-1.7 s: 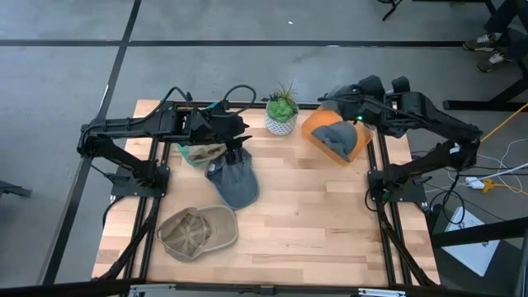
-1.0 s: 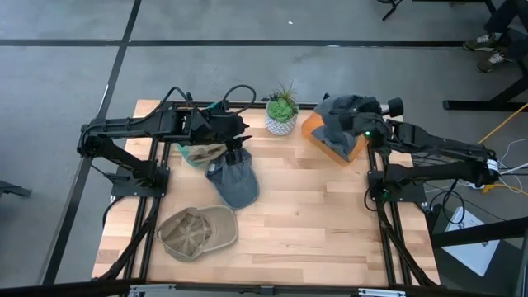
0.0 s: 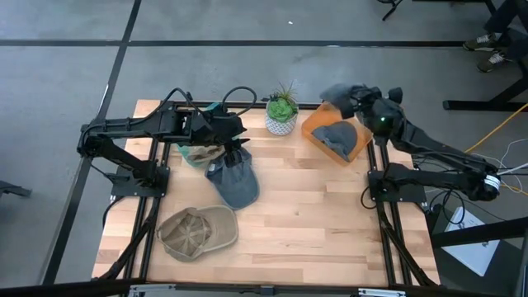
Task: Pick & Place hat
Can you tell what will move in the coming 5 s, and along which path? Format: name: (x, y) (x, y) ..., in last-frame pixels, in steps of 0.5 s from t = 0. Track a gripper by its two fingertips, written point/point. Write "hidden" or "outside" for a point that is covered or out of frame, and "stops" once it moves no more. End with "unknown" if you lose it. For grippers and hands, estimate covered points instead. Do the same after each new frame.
blue-grey baseball cap: (340, 101) (336, 111) (332, 123) (331, 132) (331, 134) stops
robot's left gripper: (246, 131)/(249, 139) (246, 131)/(249, 140) (246, 132)/(249, 140) (246, 132)/(249, 140) (246, 131)/(249, 140) (238, 133)/(240, 141) (219, 148)/(219, 156) (191, 177)/(190, 185) (197, 200)/(195, 209) (201, 204)/(200, 211) (204, 208)/(204, 215)
robot's right gripper: (362, 85)/(362, 85) (356, 97)/(356, 97) (351, 118)/(351, 118) (341, 134)/(341, 134) (341, 148)/(343, 147) (335, 160)/(344, 155) (337, 150)/(345, 146) (322, 150)/(327, 145) (309, 174)/(314, 166) (306, 186)/(311, 178) (301, 188)/(307, 180)

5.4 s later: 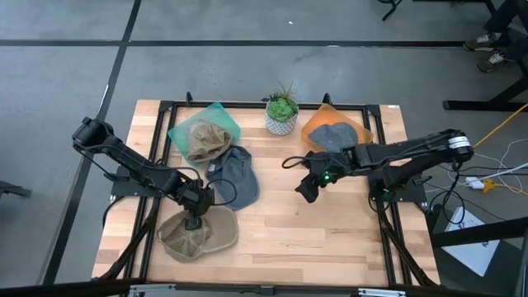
tan baseball cap: (197, 233) (211, 219) (233, 198) (242, 191) (242, 191) (251, 181) (253, 171) (256, 160) (255, 150) (253, 145) (252, 144)
blue denim baseball cap: (233, 177) (233, 177) (241, 171) (248, 167) stops
robot's left gripper: (204, 211)/(204, 213) (213, 199)/(213, 200) (229, 175)/(229, 175) (238, 169)/(238, 170) (238, 167)/(238, 169) (224, 166)/(225, 173) (216, 170)/(217, 175) (236, 161)/(236, 165) (243, 143)/(243, 145) (248, 139)/(248, 140) (253, 140)/(254, 141)
robot's right gripper: (296, 190)/(302, 182) (281, 188)/(284, 179) (273, 176)/(276, 166) (266, 179)/(270, 170) (267, 174)/(268, 174) (276, 163)/(276, 163) (300, 141)/(300, 141) (293, 141)/(293, 141) (280, 144)/(280, 144) (279, 135)/(279, 134) (274, 136)/(275, 136)

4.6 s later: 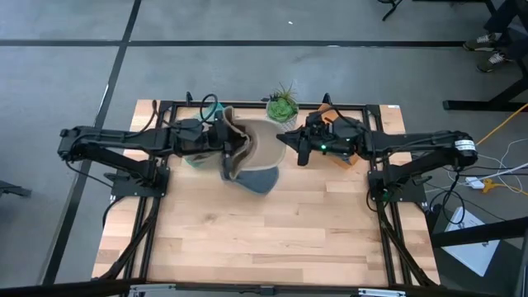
tan baseball cap: (253, 144) (252, 144) (251, 143) (251, 140) (251, 138) (250, 138) (252, 138) (255, 138) (257, 138) (253, 136) (245, 134)
robot's left gripper: (251, 138)/(251, 139) (251, 138)/(251, 140) (246, 138)/(247, 146) (250, 130)/(252, 136) (244, 137)/(245, 144) (232, 130)/(232, 138) (219, 139)/(220, 146) (224, 133)/(225, 140) (234, 129)/(233, 140) (237, 126)/(237, 130) (227, 116)/(227, 116)
robot's right gripper: (277, 136)/(277, 136) (275, 136)/(275, 136) (275, 137)/(275, 137) (275, 130)/(275, 130) (275, 130)/(275, 130) (275, 130)/(275, 130) (279, 130)/(279, 129) (284, 130)/(284, 129) (284, 129)/(284, 128) (285, 127)/(285, 127) (284, 133)/(284, 129)

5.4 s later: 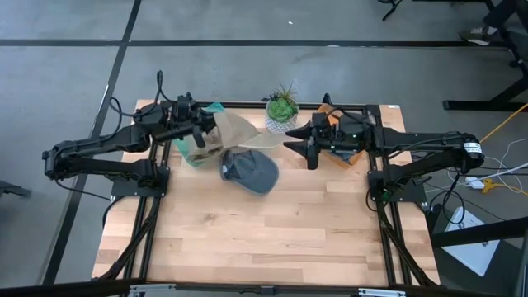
tan baseball cap: (239, 132) (215, 124) (208, 128) (219, 125) (231, 116) (247, 110) (252, 113) (241, 125) (224, 131) (209, 132) (203, 127)
robot's left gripper: (226, 114)/(226, 114) (213, 103)/(213, 103) (205, 107)/(205, 107) (213, 102)/(213, 102) (232, 96)/(232, 97) (243, 90)/(243, 90) (246, 94)/(246, 94) (242, 116)/(242, 117) (227, 119)/(227, 119) (209, 111)/(209, 111) (188, 91)/(188, 92)
robot's right gripper: (283, 144)/(285, 134) (284, 145)/(286, 135) (284, 145)/(286, 136) (284, 144)/(286, 135) (274, 141)/(277, 129) (268, 139)/(275, 127) (270, 125)/(279, 114) (285, 108)/(290, 104) (280, 117)/(283, 114) (275, 125)/(280, 117) (276, 123)/(282, 115)

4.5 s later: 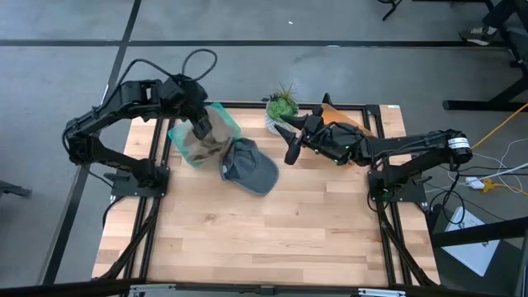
tan baseball cap: (209, 132) (203, 127) (197, 122) (198, 125) (199, 129) (201, 134) (202, 138) stops
robot's left gripper: (209, 111)/(209, 111) (188, 91)/(188, 92) (187, 91)/(188, 91) (184, 100)/(184, 100) (188, 109)/(188, 109) (198, 120)/(198, 120) (207, 138)/(208, 139) (203, 137)/(210, 144) (191, 124)/(199, 132) (205, 144)/(205, 145) (206, 146)/(207, 146)

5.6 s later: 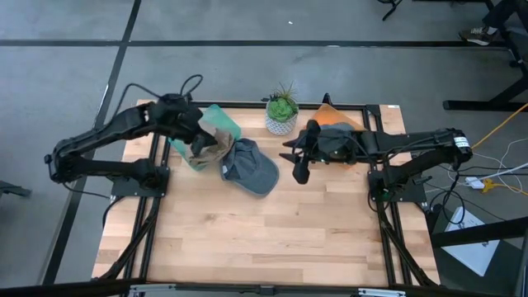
robot's left gripper: (215, 139)/(217, 143) (211, 154)/(211, 160) (207, 180)/(204, 186) (205, 189)/(202, 197) (210, 199)/(207, 208) (227, 191)/(224, 199) (237, 182)/(235, 190) (239, 181)/(237, 186) (241, 178)/(241, 179) (239, 171)/(239, 171) (231, 170)/(231, 171)
robot's right gripper: (279, 154)/(283, 145) (277, 172)/(280, 162) (260, 192)/(264, 184) (256, 207)/(259, 199) (255, 214)/(257, 205) (262, 211)/(264, 201) (263, 209)/(266, 200) (280, 203)/(284, 194) (283, 191)/(287, 183) (280, 169)/(282, 161) (271, 160)/(276, 145)

